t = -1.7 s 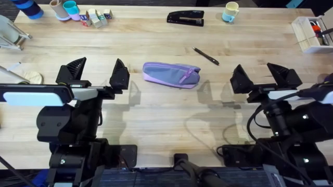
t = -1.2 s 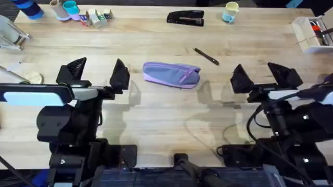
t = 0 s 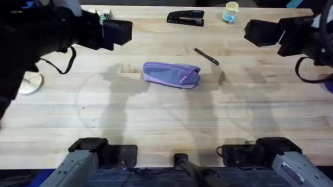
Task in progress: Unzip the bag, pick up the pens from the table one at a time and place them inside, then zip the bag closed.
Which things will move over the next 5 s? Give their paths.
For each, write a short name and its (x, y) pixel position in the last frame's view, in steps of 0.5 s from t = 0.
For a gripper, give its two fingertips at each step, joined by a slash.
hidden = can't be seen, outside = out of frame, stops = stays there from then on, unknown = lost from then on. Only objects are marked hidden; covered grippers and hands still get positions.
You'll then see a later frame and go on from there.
robot's left gripper: (91, 14)/(124, 24) (117, 36)/(135, 64) (128, 38)/(135, 70) (136, 43)/(141, 72) (147, 49)/(151, 72) (154, 63)/(154, 67) (154, 65)/(154, 65) stops
robot's right gripper: (250, 22)/(282, 20) (248, 22)/(279, 19) (248, 22)/(279, 19) (248, 22)/(279, 20) (242, 40)/(270, 39) (240, 48)/(259, 64) (194, 69)/(216, 79) (193, 68)/(217, 79) (187, 65)/(211, 76) (178, 67)/(201, 76) (174, 65)/(194, 74)

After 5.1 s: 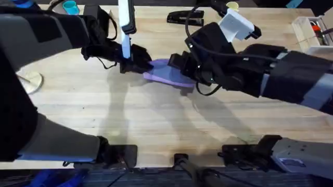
robot's left gripper: (154, 65)/(154, 65) (154, 65)/(154, 65) (154, 65)/(154, 65) (154, 65)/(154, 65) (154, 65)/(154, 65) (154, 65)/(154, 65) (154, 65)/(154, 65) (153, 55)/(156, 75) (147, 52)/(151, 73) (137, 46)/(144, 73) (137, 46)/(144, 73)
robot's right gripper: (177, 65)/(194, 72) (185, 67)/(189, 68) (186, 66)/(186, 66) (182, 58)/(182, 58) (161, 60)/(161, 60) (147, 61)/(147, 61) (138, 62)/(157, 59) (187, 34)/(207, 35) (203, 39)/(226, 31) (212, 43)/(234, 27) (207, 54)/(226, 43)

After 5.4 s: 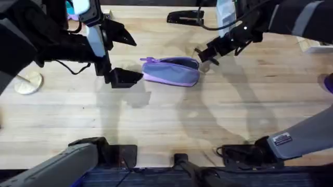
black pen: (206, 56) (206, 56) (211, 53) (220, 40) (213, 52) (201, 67) (186, 63) (173, 63) hidden hidden hidden
robot's left gripper: (137, 46)/(144, 73) (137, 46)/(144, 73) (137, 46)/(144, 73) (137, 46)/(144, 73) (137, 46)/(144, 73) (137, 46)/(144, 73) (137, 46)/(144, 73) (137, 46)/(144, 73) (137, 46)/(144, 73) (136, 45)/(143, 72) (125, 48)/(133, 71)
robot's right gripper: (203, 57)/(220, 47) (204, 57)/(216, 51) (211, 53)/(211, 53) (217, 43)/(217, 43) (213, 63)/(213, 63) (208, 71)/(208, 71) (197, 64)/(197, 64) (173, 67)/(173, 67) (174, 79)/(169, 56) (171, 71)/(173, 45) (166, 58)/(179, 32)

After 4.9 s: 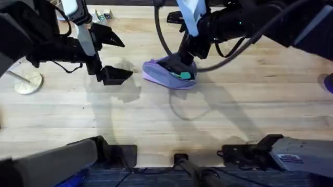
robot's left gripper: (125, 46)/(133, 70) (129, 57)/(134, 76) (129, 58)/(135, 77) (130, 58)/(135, 77) (130, 58)/(136, 76) (130, 58)/(136, 76) (131, 58)/(136, 76) (131, 58)/(136, 76) (131, 58)/(136, 76) (134, 55)/(139, 74) (146, 56)/(149, 76)
robot's right gripper: (167, 57)/(178, 31) (166, 62)/(180, 39) (159, 55)/(177, 39) (144, 56)/(163, 44) (142, 58)/(160, 48) (141, 61)/(158, 51) (144, 61)/(155, 56) (148, 59)/(149, 59) (148, 56)/(148, 56) (151, 56)/(151, 56) (149, 58)/(149, 58)

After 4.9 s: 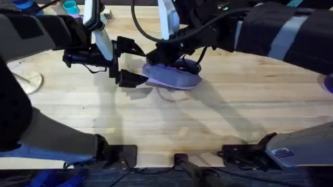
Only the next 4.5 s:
robot's left gripper: (146, 56)/(149, 76) (149, 60)/(151, 73) (152, 67)/(152, 67) (156, 64)/(156, 64) (157, 64)/(157, 64) (155, 65)/(155, 65) (156, 66)/(156, 66) (153, 67)/(153, 67) (151, 60)/(153, 74) (151, 58)/(153, 78)
robot's right gripper: (149, 59)/(149, 58) (149, 58)/(149, 58) (149, 58)/(149, 58) (161, 57)/(161, 57) (173, 56)/(173, 56) (194, 55)/(194, 55) (208, 57)/(208, 57) (226, 69)/(226, 69) (222, 37)/(241, 36) (222, 40)/(248, 36)

